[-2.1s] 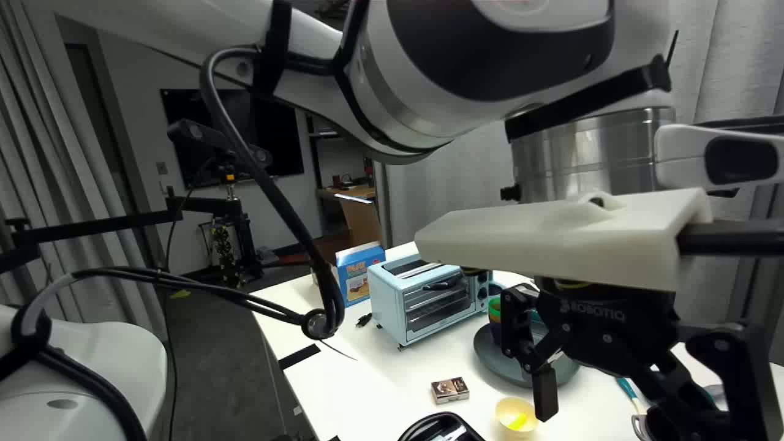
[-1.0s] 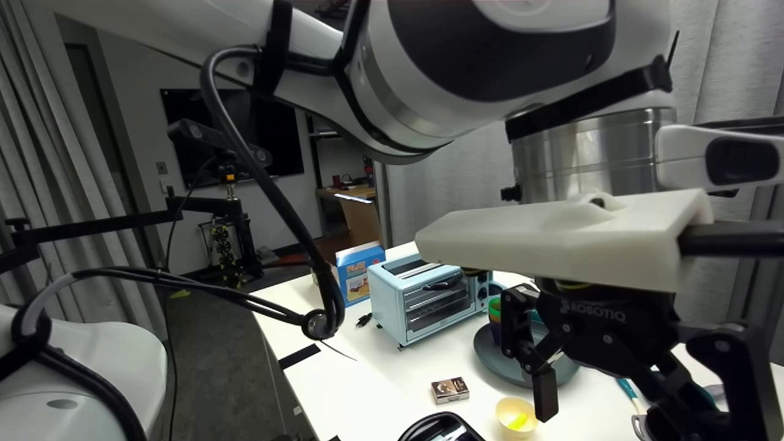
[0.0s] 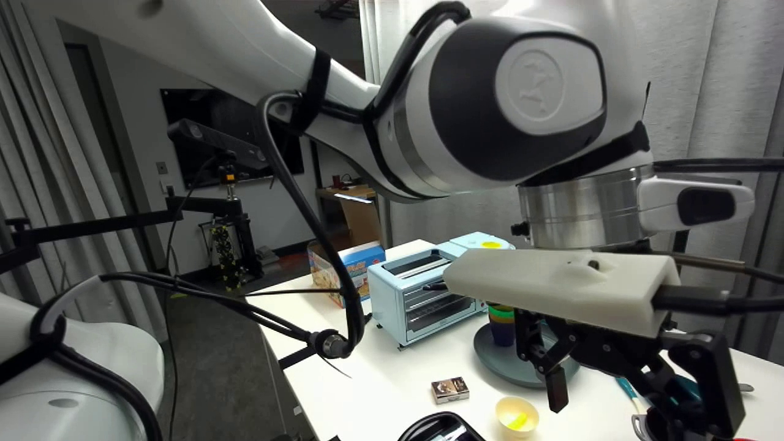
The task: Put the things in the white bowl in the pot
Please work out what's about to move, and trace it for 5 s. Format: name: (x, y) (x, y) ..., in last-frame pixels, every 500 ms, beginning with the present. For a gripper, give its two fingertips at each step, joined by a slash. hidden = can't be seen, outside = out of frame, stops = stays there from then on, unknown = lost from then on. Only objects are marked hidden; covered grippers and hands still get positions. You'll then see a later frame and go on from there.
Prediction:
gripper: outside/(568, 411) (601, 432)/(527, 385) (564, 398)/(508, 361) (564, 402)/(508, 364) outside/(508, 403) outside outside outside outside outside outside

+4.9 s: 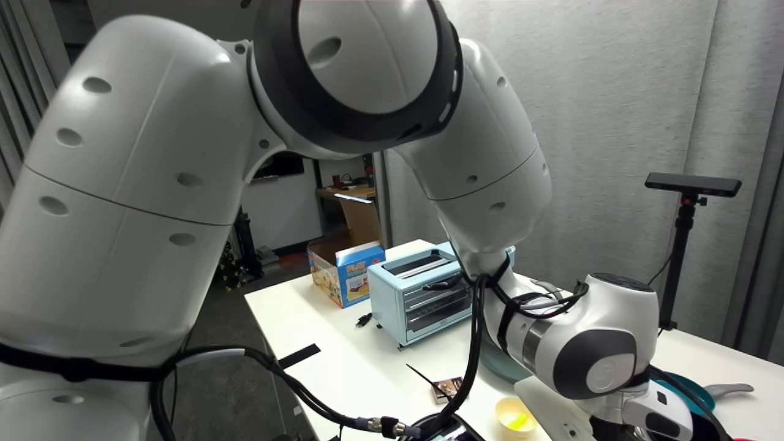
white bowl: hidden hidden hidden hidden hidden hidden hidden (563, 440) (571, 436) (599, 418) (650, 415)
orange toy fry: hidden hidden hidden hidden hidden hidden hidden hidden (573, 435) (599, 417) (652, 413)
orange toy fry: hidden hidden hidden hidden hidden hidden hidden hidden (571, 440) (597, 424) (649, 421)
orange toy fry: hidden hidden hidden hidden hidden hidden hidden hidden (575, 437) (600, 420) (653, 417)
orange toy fry: hidden hidden hidden hidden hidden hidden hidden hidden (577, 434) (602, 416) (655, 412)
gripper: outside outside outside outside outside outside outside outside outside (615, 439)/(613, 437) outside

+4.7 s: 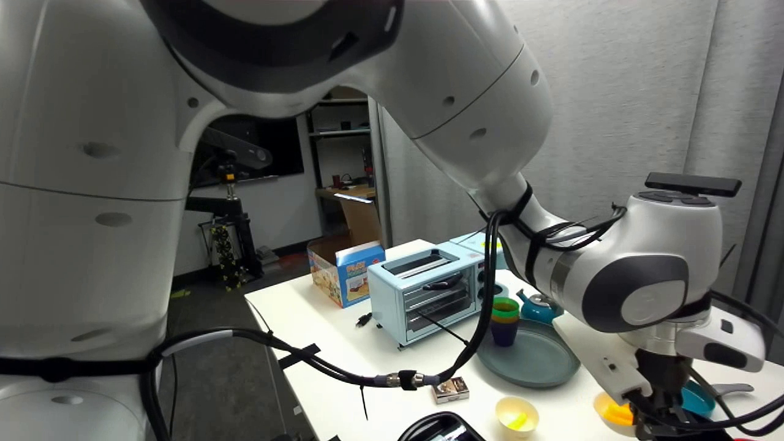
white bowl: (619, 409) (678, 419) (706, 412) (711, 410) (713, 410) (712, 412) (706, 415) (709, 419) (714, 425) (709, 420) (707, 419)
orange toy fry: (619, 408) (681, 418) (708, 407) (713, 405) (715, 405) (715, 407) (708, 412) (712, 416) (718, 423) (713, 418) (710, 416)
orange toy fry: (616, 415) (678, 427) (705, 416) (710, 414) (711, 414) (711, 416) (705, 420) (708, 424) (714, 430) (709, 426) (707, 425)
orange toy fry: (620, 412) (682, 422) (708, 411) (713, 409) (715, 409) (715, 411) (708, 415) (712, 419) (718, 426) (713, 421) (710, 420)
orange toy fry: (622, 407) (684, 417) (712, 405) (717, 403) (719, 403) (718, 405) (712, 409) (715, 412) (722, 418) (716, 414) (714, 413)
gripper: (644, 438)/(642, 436) outside outside outside/(747, 440) (752, 440)/(749, 438) outside outside outside outside outside outside

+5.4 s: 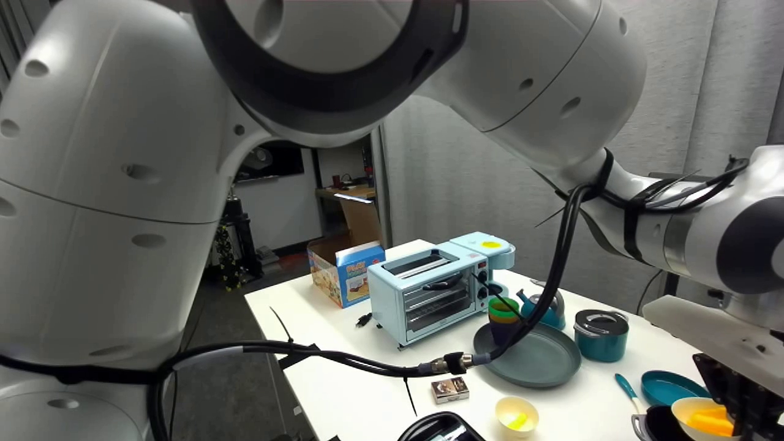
white bowl: (707, 420) (709, 405) (706, 397) (709, 407) (702, 404) (716, 411) (734, 415) (737, 417) (730, 419) (722, 404) (708, 393)
orange toy fry: (710, 418) (712, 402) (708, 393) (711, 404) (704, 400) (714, 407) (729, 410) (731, 412) (724, 416) (713, 402) (680, 395)
orange toy fry: (707, 426) (709, 410) (706, 401) (709, 411) (703, 408) (716, 415) (731, 419) (733, 422) (727, 426) (715, 411) (682, 412)
orange toy fry: (710, 421) (712, 405) (709, 397) (713, 407) (706, 404) (718, 411) (733, 414) (735, 417) (728, 419) (717, 405) (695, 395)
orange toy fry: (714, 414) (714, 397) (711, 389) (714, 399) (706, 395) (716, 400) (730, 402) (731, 405) (725, 409) (717, 396) (702, 389)
gripper: outside (754, 435)/(750, 433) (745, 419)/(742, 417) (759, 436)/(755, 434) (739, 414)/(735, 413) (755, 423)/(751, 422) (780, 421)/(776, 421) (771, 414)/(767, 414) (778, 422)/(775, 422) (761, 396)/(758, 396) (720, 377)/(718, 378)

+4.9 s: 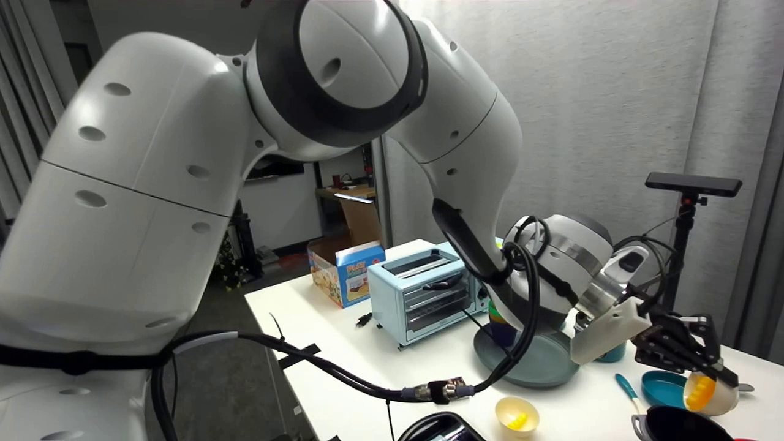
white bowl: (710, 393) (712, 395) (745, 407) (740, 388) (746, 378) (755, 371) (761, 373) (777, 397) (771, 400) (721, 399) (629, 402)
orange toy fry: (701, 391) (633, 410) (605, 434) hidden hidden hidden hidden hidden hidden hidden hidden
orange toy fry: (701, 401) (644, 435) hidden hidden hidden hidden hidden hidden hidden hidden hidden
orange toy fry: (704, 394) (677, 396) hidden hidden hidden hidden hidden hidden hidden hidden hidden
orange toy fry: (706, 386) (701, 398) (734, 405) (731, 390) (734, 382) (737, 376) hidden hidden hidden hidden hidden
gripper: (733, 381)/(730, 382) (727, 377)/(725, 379) (766, 391)/(764, 392) (750, 367)/(748, 369) (757, 360)/(755, 361) (764, 349)/(763, 351) (772, 347)/(770, 348) outside outside (750, 428)/(746, 426) (625, 422)/(623, 421)

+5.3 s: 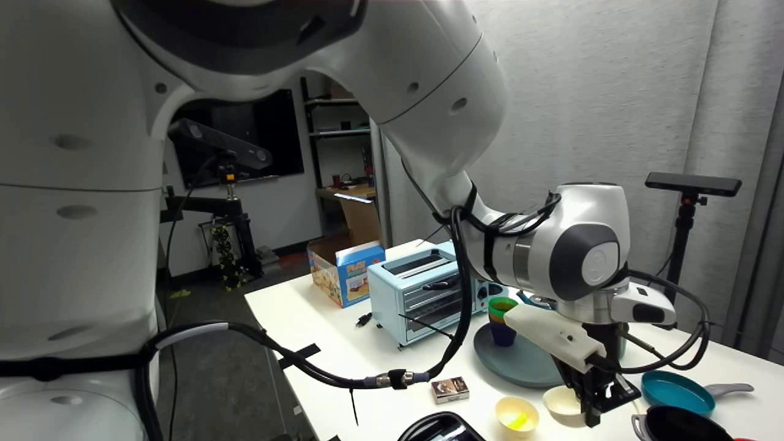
white bowl: (567, 404) (556, 424) (552, 429) (560, 431) (564, 434) hidden hidden hidden hidden hidden hidden
gripper: (594, 424)/(591, 422) outside outside outside outside outside outside/(567, 426) outside/(589, 406) (749, 382)/(675, 353) (678, 343)/(616, 323) (650, 342)/(592, 321)

